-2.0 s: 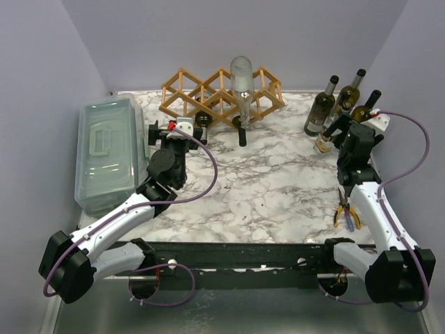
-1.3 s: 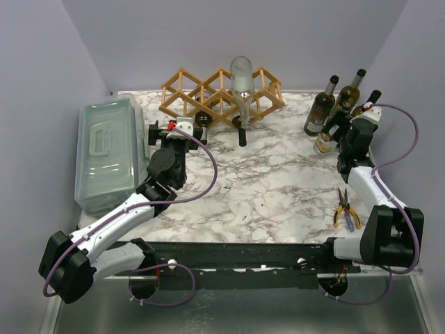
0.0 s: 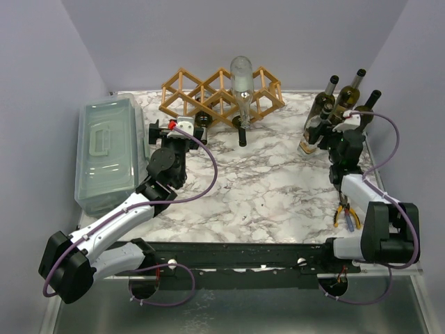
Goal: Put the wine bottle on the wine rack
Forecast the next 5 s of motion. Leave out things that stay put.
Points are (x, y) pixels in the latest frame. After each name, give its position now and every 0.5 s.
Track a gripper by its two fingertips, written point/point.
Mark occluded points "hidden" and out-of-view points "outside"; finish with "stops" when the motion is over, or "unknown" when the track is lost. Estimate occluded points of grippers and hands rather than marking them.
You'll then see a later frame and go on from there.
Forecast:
clear square glass bottle: (313, 133) (267, 149) (251, 158) (248, 159) (248, 159) (248, 159) (245, 161) (235, 171) (235, 184) (234, 187) (232, 186)
robot's left gripper: (160, 120)/(189, 123) (159, 119)/(189, 122) (159, 120)/(189, 123) (161, 120)/(190, 123) (160, 119)/(189, 122) (157, 118)/(187, 120) (158, 115)/(189, 117) (164, 133)/(193, 133) (194, 179)/(215, 176) (221, 200)/(232, 195) (225, 207)/(232, 203)
robot's right gripper: (310, 129)/(327, 131) (263, 149)/(279, 144) (245, 162)/(259, 154) (248, 180)/(267, 170) (248, 181)/(267, 169) (242, 178)/(258, 163) (239, 176)/(249, 165) (235, 186)/(242, 171) (234, 190)/(238, 173) (238, 188)/(240, 172) (239, 187)/(241, 171)

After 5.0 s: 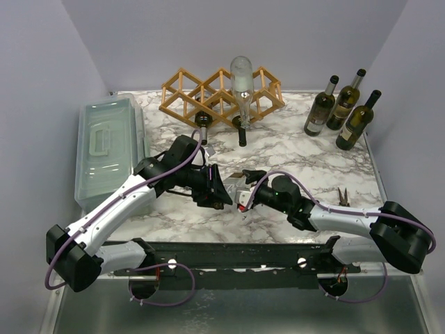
clear square glass bottle: (232, 186) (229, 189) (225, 190) (222, 192) (217, 196) (218, 196) (220, 199) (220, 202) (219, 201) (218, 198) (207, 193)
robot's left gripper: (225, 207)/(232, 203) (225, 210)/(231, 207) (217, 210)/(223, 207) (209, 207)/(214, 206) (205, 211)/(210, 210) (210, 217)/(221, 214) (208, 220)/(222, 216) (211, 225)/(219, 222) (211, 227)/(215, 225) (206, 223)/(211, 221) (193, 215)/(199, 214)
robot's right gripper: (239, 188)/(241, 171) (237, 189)/(239, 173) (230, 188)/(235, 165) (231, 198)/(234, 173) (221, 201)/(224, 178) (215, 197)/(218, 181) (220, 204)/(222, 188) (221, 205)/(221, 190) (220, 204)/(219, 186) (223, 207)/(224, 183) (226, 211)/(230, 185)

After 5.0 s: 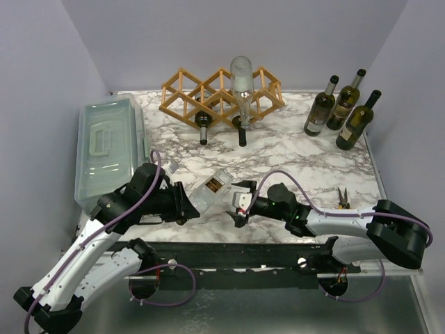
clear square glass bottle: (207, 193) (194, 180) (190, 155) (196, 121) (193, 85) (204, 81) (201, 84) (201, 86) stops
robot's left gripper: (194, 216)/(199, 214) (184, 206)/(189, 204) (180, 182)/(186, 180) (188, 149)/(194, 146) (190, 110)/(195, 106) (199, 101)/(204, 98) (196, 100)/(201, 97) (198, 109)/(203, 107) (198, 112)/(211, 106) (184, 113)/(207, 106) (175, 100)/(201, 99)
robot's right gripper: (226, 211)/(230, 185) (221, 172)/(243, 159) (231, 164)/(255, 158) (240, 161)/(264, 157) (246, 163)/(270, 159) (248, 162)/(273, 158) (249, 161)/(273, 158) (249, 161)/(274, 158) (250, 156)/(276, 153) (262, 129)/(289, 128) (305, 104)/(328, 114)

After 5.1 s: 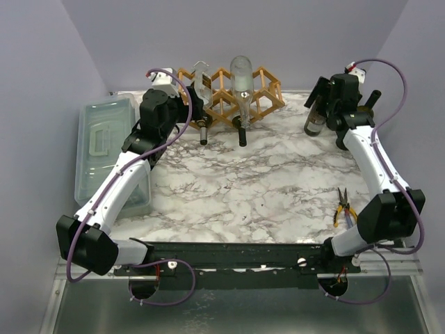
green wine bottle with silver neck: (320, 109) (320, 109) (320, 109) (316, 114) (302, 136) (276, 155) (268, 158) (265, 152) (260, 149) (240, 150) (237, 172)
robot's left gripper: (177, 101)/(202, 100) (184, 100)/(208, 101) (185, 100)/(209, 101) (190, 101)/(213, 104) (201, 100)/(222, 104) (246, 130)/(264, 150) (255, 145)/(275, 166) (253, 146)/(272, 166) (251, 144)/(266, 161) (229, 144)/(237, 162) (234, 163)/(233, 184)
robot's right gripper: (310, 100)/(334, 111) (319, 90)/(343, 100) (317, 88)/(338, 94) (325, 91)/(332, 93) (307, 115)/(314, 117) (284, 139)/(289, 141) (287, 134)/(292, 137) (286, 130)/(290, 133) (285, 130)/(289, 132) (282, 149)/(301, 149) (264, 183)/(281, 168)

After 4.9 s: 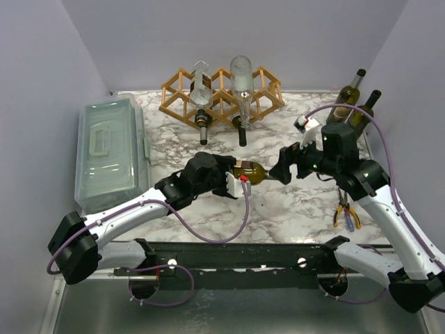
green wine bottle with silver neck: (237, 170) (236, 178) (234, 182) (235, 182) (241, 175) (247, 174) (252, 176) (259, 170) (265, 154) (268, 135) (267, 125)
robot's left gripper: (233, 159)/(234, 180) (234, 166)/(233, 188) (235, 171)/(231, 192) (233, 173)/(229, 194) (238, 162)/(238, 189) (237, 145)/(244, 175) (181, 105)/(210, 115) (165, 105)/(195, 108) stops
robot's right gripper: (270, 172)/(289, 160) (260, 203)/(269, 187) (259, 205)/(266, 191) (259, 204)/(262, 199) (262, 200)/(266, 194) (267, 198)/(271, 192) (273, 200)/(278, 194) (279, 194)/(285, 189) (288, 184)/(294, 180) (276, 161)/(283, 159) (272, 152)/(280, 150)

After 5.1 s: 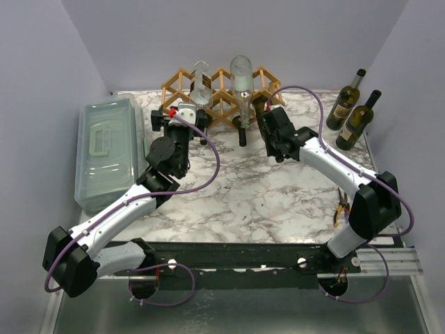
green wine bottle with silver neck: (267, 124) (263, 112) (261, 103) (260, 98) stops
green wine bottle with black neck: (357, 123) (357, 123) (357, 123) (357, 123) (357, 123) (357, 123) (357, 123) (357, 123) (355, 123) (351, 125) (347, 127)
robot's right gripper: (272, 149)/(279, 148) (263, 137)/(270, 136) (261, 126)/(268, 126) (256, 120)/(267, 120) (262, 126)/(282, 125) (306, 122)/(327, 125) (365, 88)/(385, 100) (366, 87)/(384, 98) (364, 92)/(381, 101) (365, 103)/(372, 106) (350, 111)/(356, 114)

